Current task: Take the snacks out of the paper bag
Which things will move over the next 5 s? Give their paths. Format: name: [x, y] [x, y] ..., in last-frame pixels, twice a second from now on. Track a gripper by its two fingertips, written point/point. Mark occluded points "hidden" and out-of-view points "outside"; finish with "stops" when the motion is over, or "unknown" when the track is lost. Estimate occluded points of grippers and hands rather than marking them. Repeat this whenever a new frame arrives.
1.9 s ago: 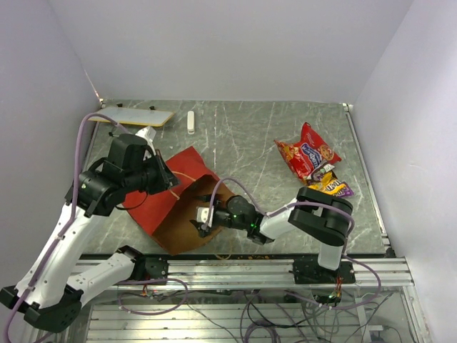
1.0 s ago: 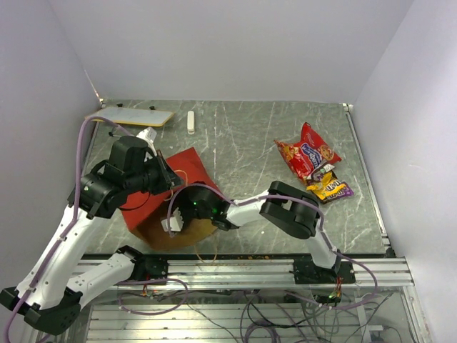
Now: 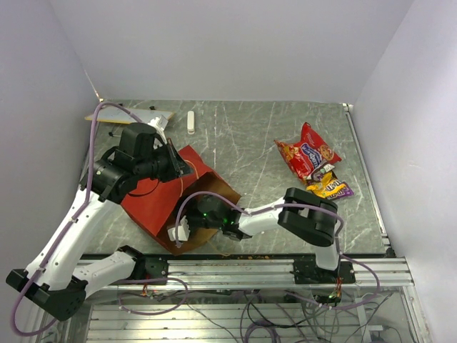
red paper bag: [178, 200] [177, 199] [176, 198] [176, 198] [181, 200] [188, 206] [191, 206] [185, 198] [179, 189] [181, 184] [183, 183]
silver snack packet: hidden hidden hidden hidden hidden hidden [194, 184] [206, 177] [225, 165] [258, 133] hidden
robot's left gripper: [193, 170]/[193, 170] [195, 170]/[195, 170] [198, 170]/[198, 170] [196, 171]/[196, 171] [188, 169]/[188, 169] [188, 168]/[188, 168] [185, 159]/[185, 159] [180, 156]/[180, 156] [166, 128]/[166, 128] [184, 139]/[184, 139] [193, 177]/[193, 177]
robot's right gripper: [175, 216]/[171, 202] [169, 214]/[165, 201] [164, 204]/[160, 191] [159, 198]/[158, 195] [170, 199]/[170, 197] [186, 207]/[186, 205] [188, 192]/[188, 190] [203, 196]/[203, 194] [227, 175]/[228, 173] [255, 140]/[257, 138] [285, 134]/[287, 134]

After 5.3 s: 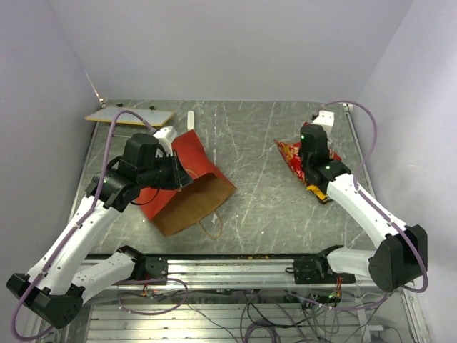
red paper bag: [184, 184] [183, 185] [183, 186] [183, 186] [183, 187] [183, 188] [182, 187] [181, 188] [182, 188] [182, 190] [181, 194]
silver snack packet: hidden [335, 153] hidden hidden hidden [322, 166] stops
robot's left gripper: [193, 180]/[193, 180] [193, 175]/[193, 175] [196, 170]/[196, 170] [198, 169]/[198, 169] [201, 171]/[201, 171] [202, 176]/[202, 176] [197, 177]/[197, 177] [193, 174]/[193, 174] [196, 173]/[196, 173] [198, 169]/[198, 169] [193, 172]/[193, 172]
robot's right gripper: [310, 144]/[312, 144] [321, 153]/[323, 153] [314, 158]/[316, 159] [306, 154]/[320, 157] [269, 182]/[286, 184] [249, 189]/[266, 184] [221, 185]/[237, 174] [213, 197]/[226, 180] [205, 237]/[210, 213] [194, 220]/[202, 200] [177, 192]/[193, 176]

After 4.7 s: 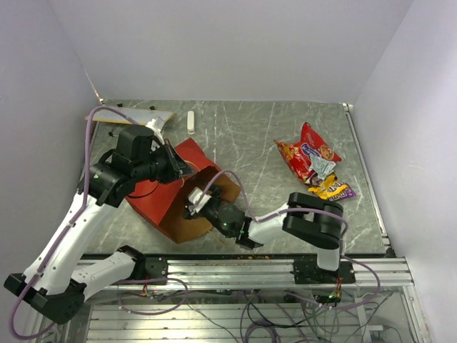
red paper bag: [181, 191] [181, 196] [181, 191] [177, 191] [174, 195] [172, 202] [173, 203] [173, 204] [172, 204] [171, 200] [169, 195]
robot's left gripper: [195, 171]/[195, 171] [194, 172]/[194, 172] [194, 171]/[194, 171] [194, 172]/[194, 172] [190, 179]/[190, 179] [182, 182]/[182, 182] stops
robot's right gripper: [184, 198]/[198, 181] [174, 187]/[191, 173] [182, 181]/[199, 172] [180, 179]/[191, 172] [181, 178]/[181, 178] [193, 187]/[194, 187] [199, 194]/[199, 193] [194, 203]/[196, 200] [175, 211]/[184, 196] [162, 204]/[171, 186] [168, 202]/[172, 195]

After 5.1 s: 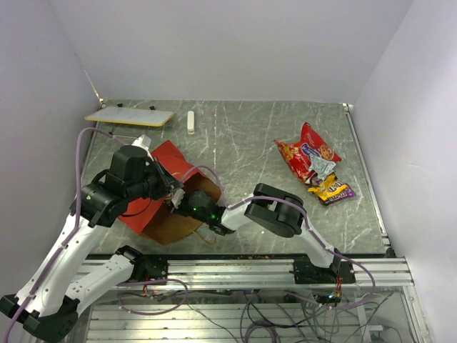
red paper bag: [169, 194] [170, 197] [170, 197] [168, 195] [166, 195] [160, 197] [162, 196] [163, 200] [164, 201] [164, 203] [167, 193]
silver snack packet: hidden hidden hidden hidden hidden hidden hidden hidden hidden [201, 194] [251, 156]
robot's left gripper: [183, 184]/[183, 184] [182, 185]/[182, 185] [184, 184]/[184, 184] [187, 184]/[187, 184] [188, 184]/[188, 184] [187, 184]/[187, 184] [186, 182]/[186, 182] [187, 180]/[187, 180] [186, 178]/[186, 178] [188, 175]/[188, 175] [191, 157]/[191, 157]
robot's right gripper: [169, 201]/[172, 196] [181, 202]/[182, 201] [167, 210]/[174, 193] [155, 201]/[163, 185] [155, 196]/[163, 181] [157, 186]/[159, 183] [167, 182]/[167, 181] [178, 195]/[178, 194] [188, 201]/[188, 201] [201, 198]/[201, 197] [254, 168]/[255, 167]

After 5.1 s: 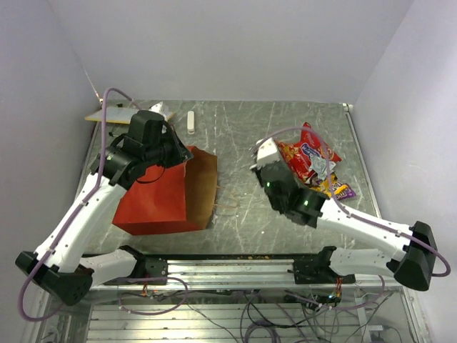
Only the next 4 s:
red paper bag: [168, 191] [199, 182] [238, 167] [230, 166] [224, 166] [219, 167] stops
silver snack packet: [258, 152] hidden hidden hidden hidden hidden hidden [322, 164] [322, 164]
robot's left gripper: [193, 155]/[193, 155] [215, 136]/[215, 136] [223, 136]/[223, 136] [200, 165]/[200, 165] [186, 165]/[198, 158] [176, 161]/[198, 151] [157, 147]/[181, 138] [117, 128]/[144, 116] [92, 129]/[119, 118]
robot's right gripper: [264, 161]/[265, 161] [331, 142]/[332, 142] [323, 152]/[324, 152] [312, 158]/[313, 158] [308, 159]/[316, 159] [303, 156]/[323, 156] [301, 144]/[329, 145] [317, 112]/[349, 117] [338, 99]/[370, 105]

